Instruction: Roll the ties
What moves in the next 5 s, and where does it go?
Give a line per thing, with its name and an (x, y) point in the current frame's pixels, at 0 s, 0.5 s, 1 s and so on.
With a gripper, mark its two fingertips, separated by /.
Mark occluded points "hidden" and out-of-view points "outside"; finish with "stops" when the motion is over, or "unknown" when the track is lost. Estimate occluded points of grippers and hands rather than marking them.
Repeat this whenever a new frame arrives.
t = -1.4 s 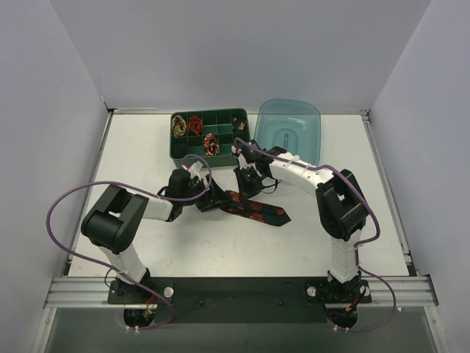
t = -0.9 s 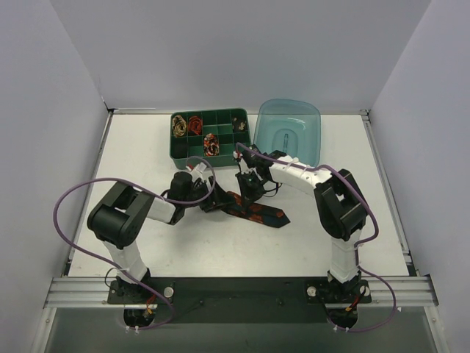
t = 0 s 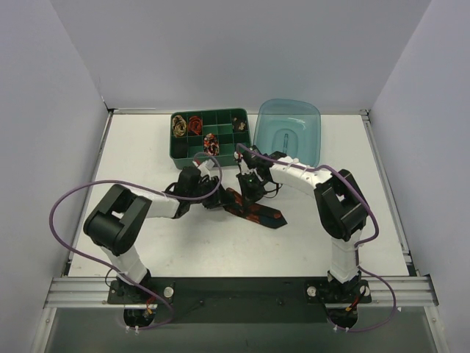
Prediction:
dark tie with orange flowers: (251, 210) (245, 210) (239, 211) (232, 211) (233, 213) (237, 214) (241, 214) (249, 213) stops
left gripper: (231, 197)/(226, 205) (227, 199)/(222, 206) (223, 201)/(217, 207) (219, 204)/(212, 207) (233, 208)/(226, 213) (253, 212)/(246, 218) (253, 212)/(245, 218) (245, 201)/(238, 206) (239, 199)/(233, 206) (234, 202)/(229, 210) (240, 206)/(235, 215)
right gripper: (245, 204)/(248, 205) (246, 200)/(249, 201) (246, 196)/(251, 197) (247, 192)/(252, 193) (263, 190)/(268, 190) (269, 188)/(273, 188) (270, 188)/(275, 188) (257, 196)/(262, 196) (252, 201)/(256, 201) (251, 203)/(255, 203) (253, 207)/(257, 207)

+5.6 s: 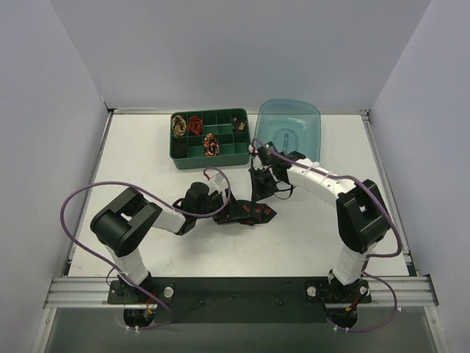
left gripper: (248, 211)/(243, 218) (248, 210)/(244, 217) (248, 208)/(244, 216) (248, 207)/(244, 214) (247, 206)/(244, 213) (241, 203)/(237, 209) (239, 199)/(234, 207) (240, 199)/(235, 208) (242, 201)/(238, 210) (244, 202)/(240, 211) (246, 205)/(243, 211)
right gripper: (253, 201)/(257, 201) (258, 206)/(263, 206) (263, 211)/(268, 211) (266, 214)/(271, 214) (267, 213)/(272, 213) (269, 208)/(283, 215) (265, 204)/(280, 216) (260, 202)/(272, 215) (257, 206)/(266, 217) (254, 210)/(261, 219) (253, 209)/(259, 218)

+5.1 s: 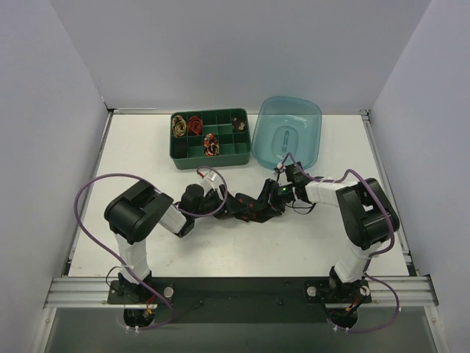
dark tie with orange flowers: (251, 208) (252, 208) (252, 207) (253, 197) (252, 183) (251, 175) (247, 174) (244, 172) (243, 165) (241, 163) (240, 162)
left gripper: (247, 205)/(244, 211) (247, 206)/(245, 211) (246, 203)/(244, 208) (248, 195)/(246, 199) (247, 182)/(245, 186) (245, 175)/(243, 180) (243, 173)/(241, 177) (242, 171)/(239, 176) (238, 165)/(236, 169) (234, 163)/(231, 167) (231, 162)/(229, 166)
right gripper: (253, 209)/(259, 218) (253, 209)/(259, 218) (256, 200)/(266, 209) (262, 183)/(273, 191) (267, 159)/(272, 167) (266, 149)/(264, 161) (258, 165)/(259, 171) (259, 172)/(261, 176) (264, 161)/(265, 165) (261, 162)/(263, 165) (260, 162)/(259, 168)

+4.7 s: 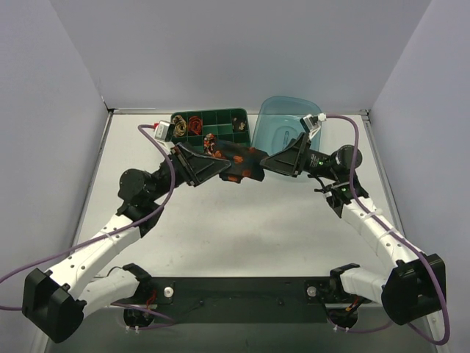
dark tie with orange flowers: (240, 162) (241, 162) (241, 162) (240, 166) (239, 167) (237, 167) (236, 155) (235, 140) (234, 132) (228, 135) (226, 142)
left gripper: (231, 162)/(229, 166) (231, 162)/(228, 167) (230, 163)/(228, 167) (233, 165)/(231, 170) (234, 167)/(232, 171) (234, 166)/(231, 171) (223, 157)/(220, 164) (210, 152)/(206, 161) (204, 157)/(201, 167) (200, 157)/(196, 166) (192, 149)/(187, 158)
right gripper: (260, 162)/(261, 165) (259, 163)/(257, 170) (257, 164)/(252, 175) (244, 166)/(240, 177) (238, 167)/(234, 176) (233, 167)/(230, 175) (231, 155)/(228, 162) (231, 140)/(230, 147) (231, 132)/(233, 139) (224, 135)/(228, 141) (223, 142)/(228, 147)

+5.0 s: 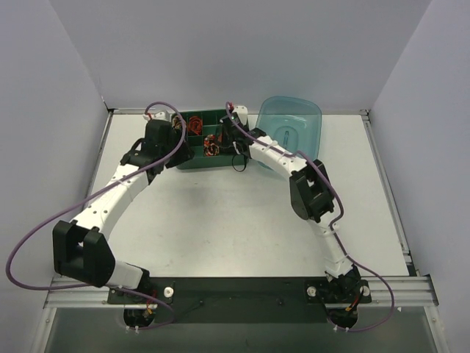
dark tie with orange flowers: (226, 141) (232, 151) stops
green compartment tray: (209, 138) (217, 146) (219, 151) stops
left gripper: (192, 149)/(187, 158) (193, 152)/(187, 161) (196, 154)/(189, 162) (197, 157)/(190, 165) (198, 161)/(191, 168) (197, 158)/(190, 165) (205, 157)/(197, 164) (208, 162)/(200, 168) (209, 166)/(201, 172) stops
right gripper: (222, 142)/(228, 146) (228, 151)/(234, 154) (231, 155)/(237, 158) (230, 154)/(236, 157) (229, 152)/(235, 155) stops

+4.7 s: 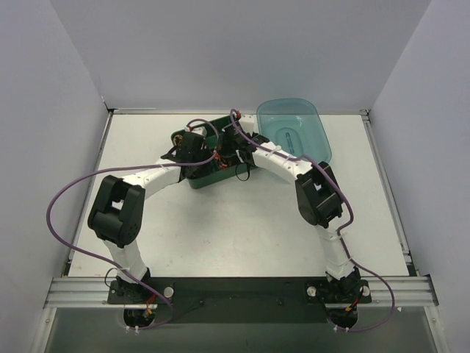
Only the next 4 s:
left gripper: (210, 167)/(201, 173) (209, 168)/(200, 174) (209, 170)/(199, 176) (209, 170)/(199, 176) (209, 170)/(199, 176) (209, 168)/(199, 175) (209, 164)/(198, 175) (214, 163)/(204, 173) (223, 163)/(214, 171)
right gripper: (224, 151)/(233, 154) (230, 150)/(239, 154) (236, 149)/(245, 153) stops

